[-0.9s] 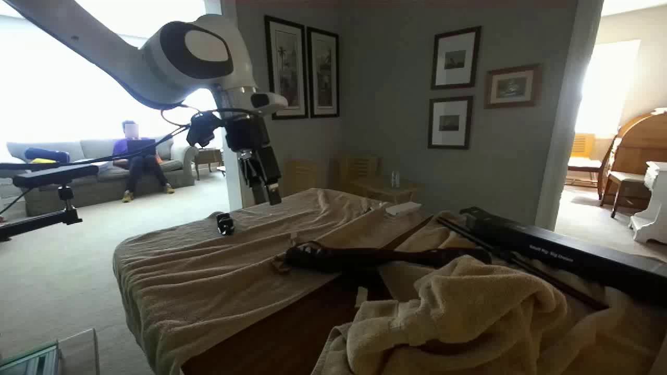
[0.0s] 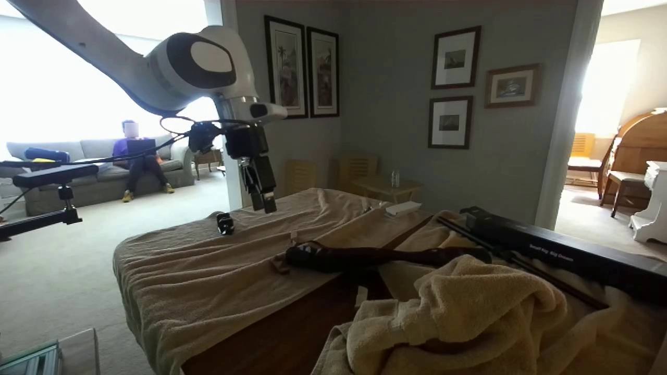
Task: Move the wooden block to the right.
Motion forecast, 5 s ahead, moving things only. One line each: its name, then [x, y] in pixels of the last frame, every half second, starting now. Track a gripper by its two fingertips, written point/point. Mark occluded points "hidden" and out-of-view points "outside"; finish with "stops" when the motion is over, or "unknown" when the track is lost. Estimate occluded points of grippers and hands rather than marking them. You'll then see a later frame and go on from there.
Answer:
small wooden block: [279, 266] [279, 266] [279, 266] [279, 266] [279, 266] [279, 266] [279, 266] [280, 266] [279, 265] [274, 259] [270, 255]
gripper: [272, 212]/[261, 210] [257, 235]/[254, 228] [268, 245]/[270, 232] [269, 248]/[272, 235] [269, 258]/[275, 242] [274, 262]/[282, 245] [277, 268]/[286, 251] [276, 273]/[286, 256] [279, 273]/[285, 263] [280, 270]/[283, 264] [254, 257]/[257, 252]

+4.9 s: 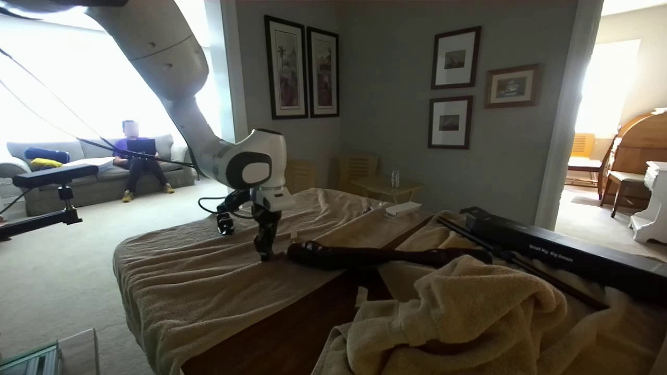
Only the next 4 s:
small wooden block: [270, 255] [272, 254] [279, 256] [297, 267] [306, 285] [312, 297] [315, 302] stops
gripper: [265, 261]/[268, 256] [250, 253]/[254, 248] [273, 262]/[277, 256] [292, 272]/[298, 266] [301, 291]/[308, 284] [306, 304]/[313, 298] [302, 311]/[317, 299] [297, 298]/[321, 275] [270, 265]/[291, 245]

